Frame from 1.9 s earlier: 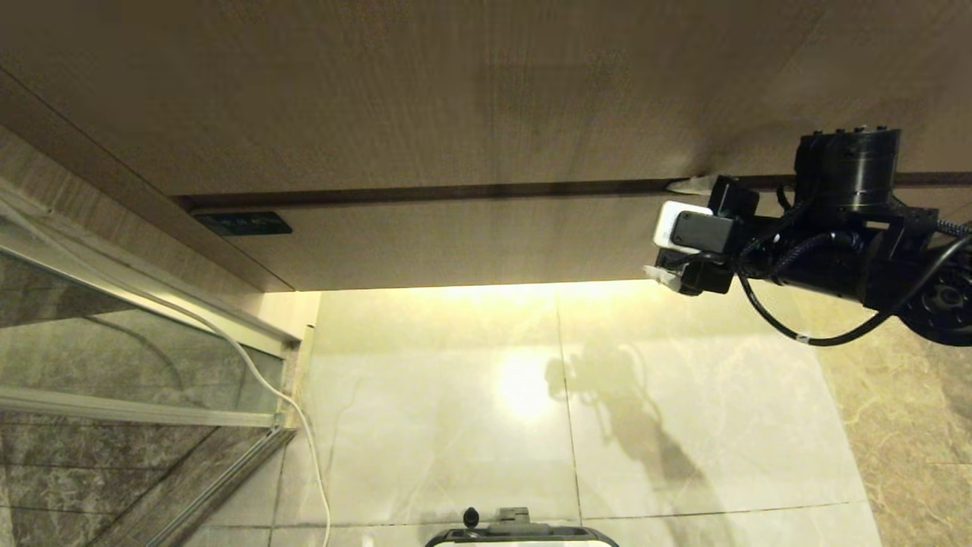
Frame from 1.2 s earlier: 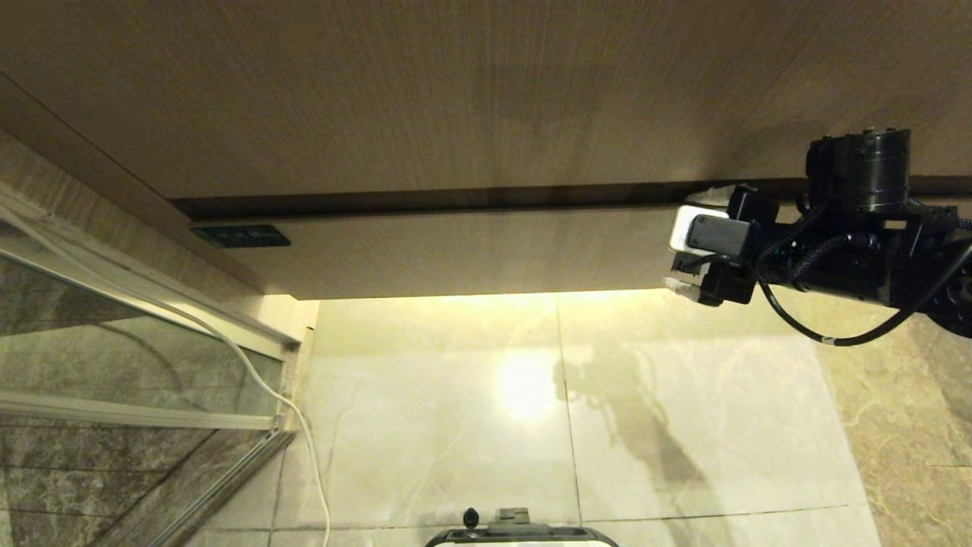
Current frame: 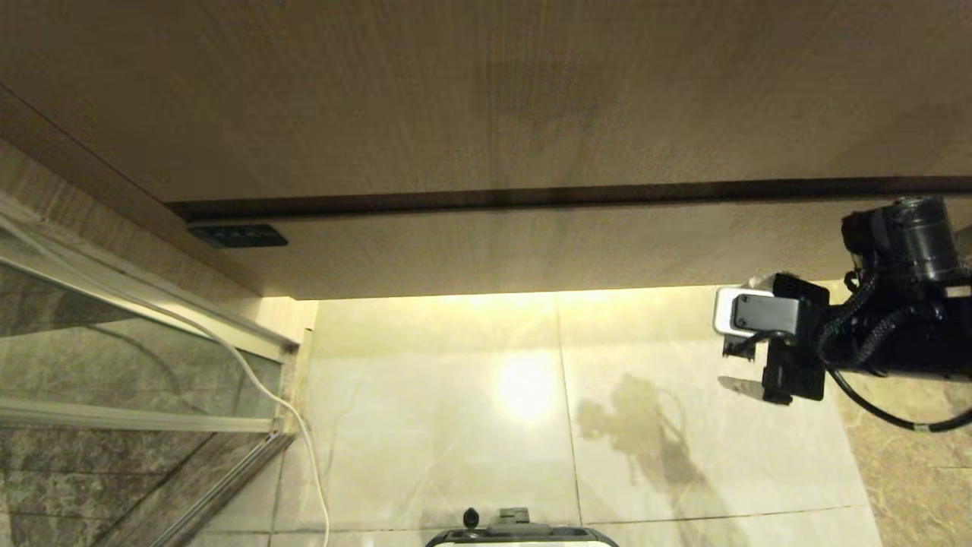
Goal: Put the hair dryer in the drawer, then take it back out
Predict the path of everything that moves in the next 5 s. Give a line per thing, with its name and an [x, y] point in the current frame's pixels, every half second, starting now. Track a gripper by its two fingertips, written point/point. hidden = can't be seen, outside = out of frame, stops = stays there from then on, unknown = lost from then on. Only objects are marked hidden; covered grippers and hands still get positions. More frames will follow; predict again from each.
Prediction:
wooden drawer: [560, 248] [559, 243] [559, 240] [559, 240] [559, 239] [559, 239] [559, 239] [559, 239] [560, 247] [565, 287] [567, 313]
white hair dryer: hidden hidden hidden hidden hidden hidden hidden hidden hidden [779, 205] [789, 232]
robot's right gripper: [711, 383]/[719, 298] [727, 371]/[743, 281] [681, 316]/[706, 232] [651, 281]/[678, 202] [655, 289]/[680, 208] [669, 299]/[693, 214] [664, 277]/[693, 192] [643, 264]/[668, 186] [672, 314]/[694, 243] [724, 374]/[752, 305] [774, 447]/[794, 368]

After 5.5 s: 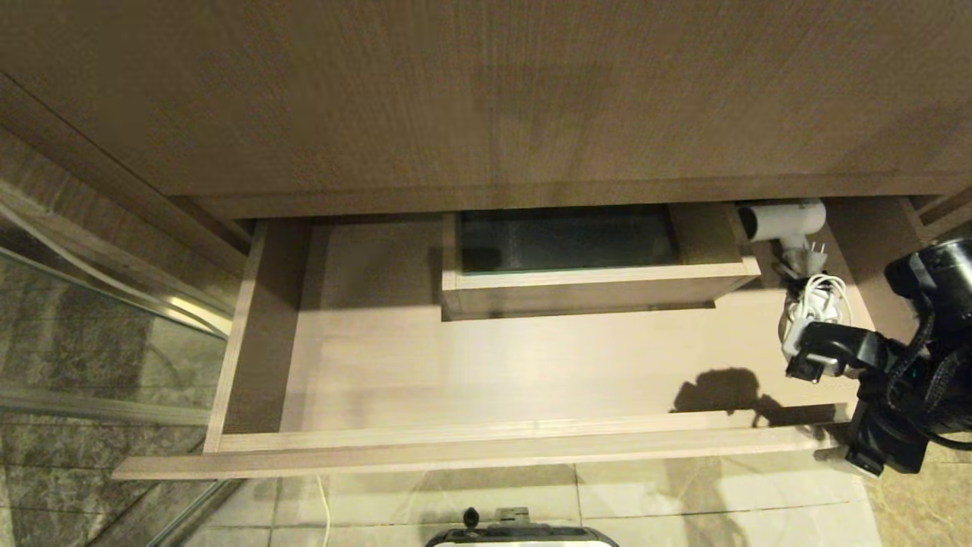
wooden drawer: [568, 336] [568, 327] [569, 349] [569, 340] [568, 332] [568, 335] [569, 352] [569, 365] stops
white hair dryer: [799, 258] [797, 254] [803, 269] [801, 263] [800, 259] [800, 262] [806, 274] [811, 284] [812, 286] [814, 287] [826, 286]
robot's right gripper: [815, 460]/[844, 378] [860, 488]/[902, 402] [881, 482]/[940, 396] [918, 428]/[963, 389] [965, 372]/[967, 370] [918, 299]/[920, 298] [845, 289]/[879, 281] [816, 310]/[872, 301] [776, 303]/[830, 296] [779, 305]/[817, 300] [798, 300]/[820, 294]

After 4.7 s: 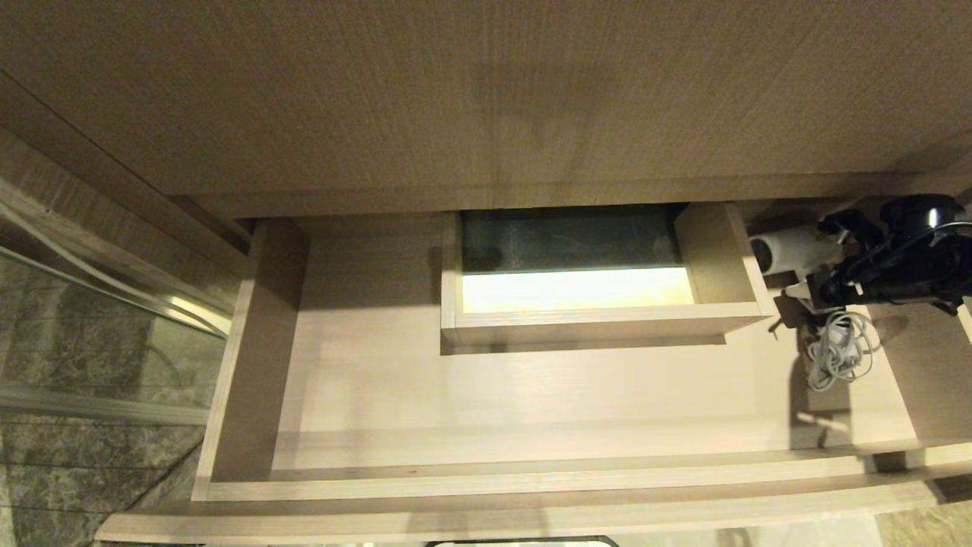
wooden drawer: [569, 368] [569, 368] [569, 368] [572, 369] [581, 373] [586, 377] [585, 383] [578, 390] [580, 416] [582, 435] [582, 438]
white hair dryer: [816, 289] [848, 287] [913, 310] [964, 342] hidden hidden hidden hidden hidden hidden [956, 41]
robot's right gripper: [787, 304]/[813, 300] [812, 294]/[835, 287] [890, 349]/[919, 338] outside outside outside outside outside outside outside outside

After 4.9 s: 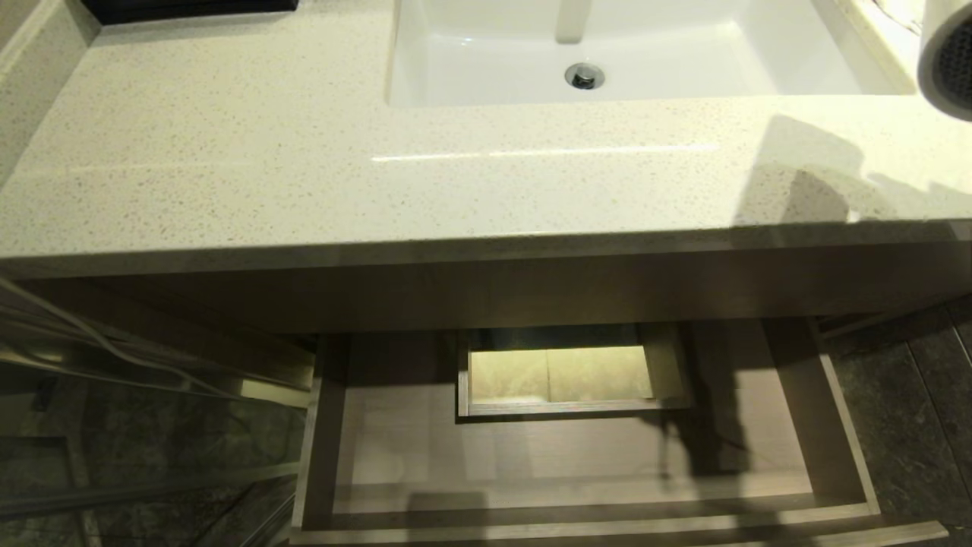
white hair dryer: [963, 53] [936, 8] [922, 27] [909, 70] [874, 89] [822, 95] [801, 113] [780, 131] [771, 140] [771, 140] [765, 128]
robot's right gripper: outside [953, 68]/[967, 36] [859, 37]/[867, 1] [842, 138]/[835, 84] [814, 149]/[808, 93] [774, 147]/[770, 95] [748, 165]/[743, 118] [742, 175]/[737, 117] [756, 190]/[750, 96] [855, 173]/[852, 91] outside

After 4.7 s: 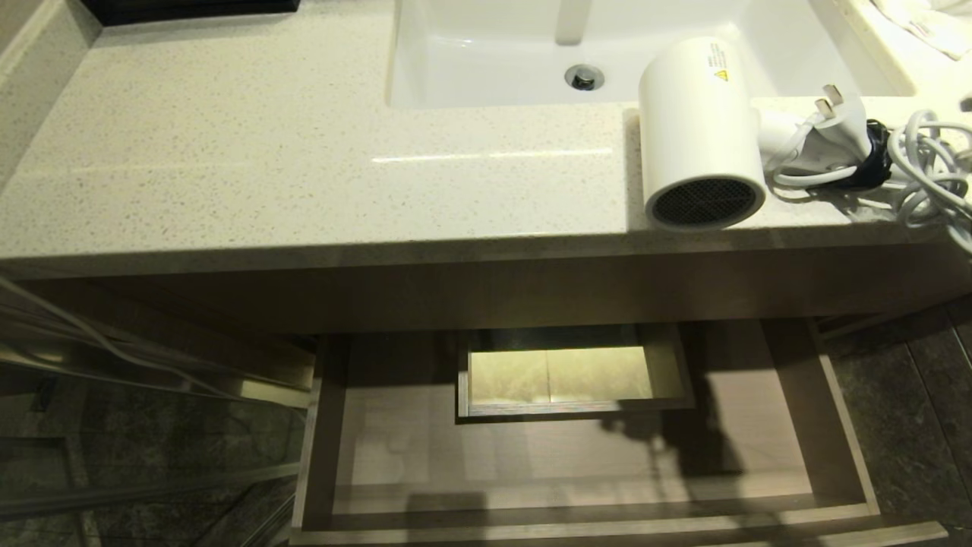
wooden drawer: [582, 438] [580, 427] [578, 402] [573, 357] [574, 334] [576, 317] [581, 326] [585, 345] [583, 360] [576, 367] [574, 369]
white hair dryer: [771, 140] [760, 117] [742, 79] [713, 32] hidden hidden hidden hidden hidden hidden hidden
robot's right gripper: [941, 164]/[943, 114] outside outside outside outside outside outside outside outside outside outside

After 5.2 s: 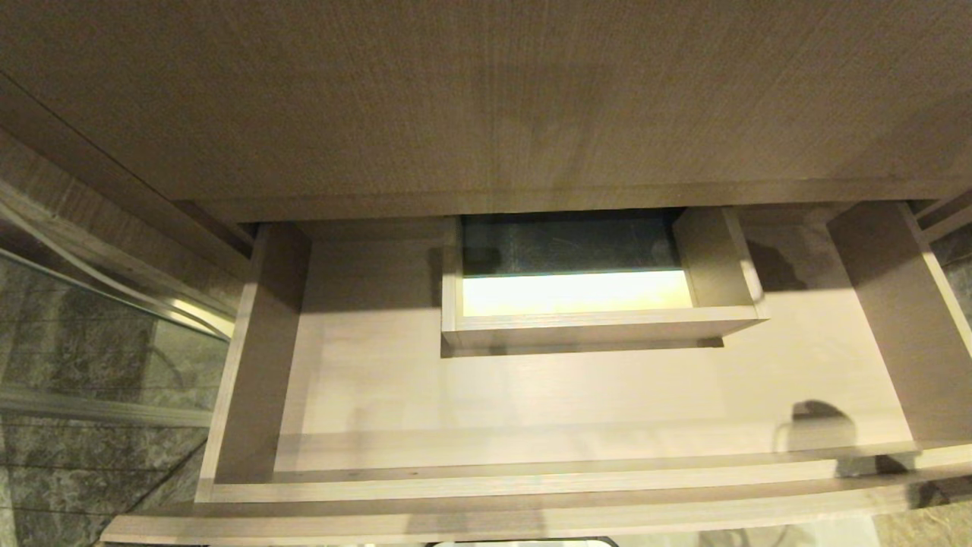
wooden drawer: [573, 369] [573, 368] [573, 348] [569, 300] [565, 264] [562, 249] [560, 241] stops
robot's right gripper: outside outside outside [931, 374]/[933, 374] [939, 328]/[941, 328] [916, 295]/[918, 294] [862, 219]/[864, 217] [865, 226]/[867, 225] [862, 235]/[864, 233] [869, 239]/[871, 238] [879, 230]/[881, 229]

